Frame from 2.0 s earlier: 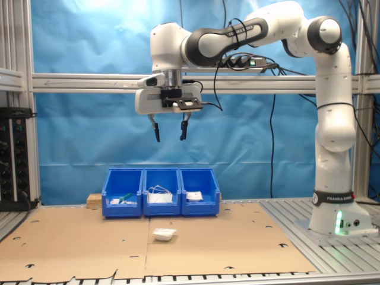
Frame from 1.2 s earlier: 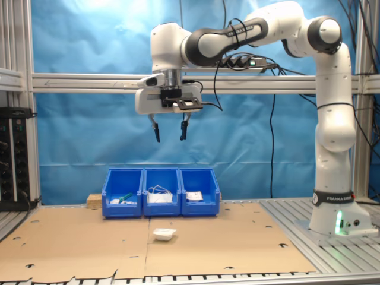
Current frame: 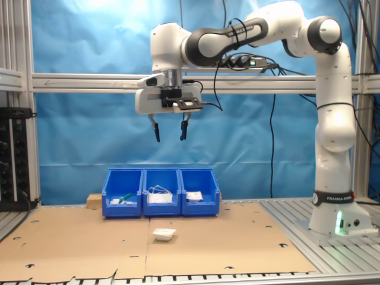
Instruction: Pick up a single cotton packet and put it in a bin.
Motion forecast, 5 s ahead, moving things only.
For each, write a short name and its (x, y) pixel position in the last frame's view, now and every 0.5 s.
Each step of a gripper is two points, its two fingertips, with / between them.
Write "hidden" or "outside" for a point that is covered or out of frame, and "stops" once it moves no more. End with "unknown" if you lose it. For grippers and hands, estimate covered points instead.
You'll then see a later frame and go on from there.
gripper: (159, 143)/(184, 140) (159, 143)/(184, 140) (159, 143)/(184, 140) (159, 143)/(184, 140) (159, 143)/(184, 140) (159, 143)/(184, 140) (159, 143)/(184, 140) (159, 143)/(184, 140) (159, 144)/(184, 141) (157, 161)/(181, 157) (152, 170)/(176, 165)

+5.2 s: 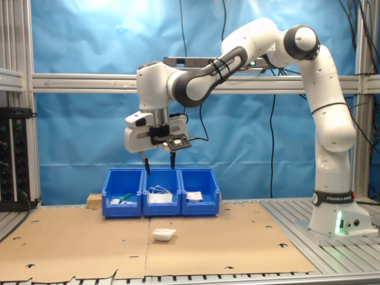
gripper: (149, 175)/(172, 170) (146, 192)/(169, 185) (150, 203)/(171, 196) (151, 217)/(172, 209) (152, 226)/(172, 217) (154, 231)/(172, 221) (157, 243)/(175, 232) (154, 242)/(172, 232) (151, 240)/(170, 230) (151, 240)/(170, 230) (155, 240)/(173, 230)

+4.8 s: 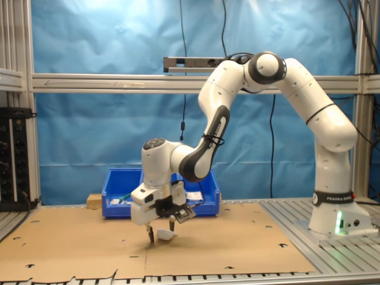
white cotton packet: (166, 235) (167, 234) (167, 234) (167, 234) (167, 234) (167, 234) (167, 234) (167, 233) (166, 231) (166, 230) (160, 215)
gripper: (152, 240)/(171, 231) (156, 240)/(175, 230) (156, 240)/(175, 230) (156, 240)/(175, 230) (156, 240)/(175, 230) (156, 240)/(175, 230) (156, 240)/(175, 230) (159, 239)/(172, 232) (164, 235)/(167, 234) (164, 235)/(166, 234) (158, 224)/(161, 223)

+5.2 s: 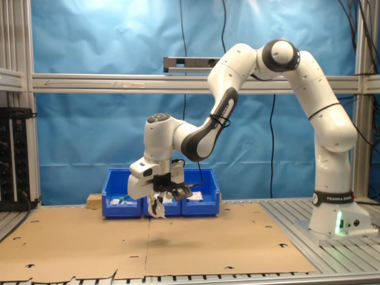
white cotton packet: (157, 208) (159, 184) (170, 169) (181, 154) (186, 153) (191, 152) (197, 151) (197, 156) (195, 178) (197, 199) (198, 200)
gripper: (155, 213)/(158, 212) (157, 191)/(160, 190) (165, 171)/(168, 170) (179, 158)/(182, 158) (189, 156)/(192, 155) (194, 154)/(197, 154) (195, 154)/(197, 153) (194, 154)/(197, 153) (193, 154)/(198, 153) (186, 155)/(204, 152) (186, 155)/(205, 152)

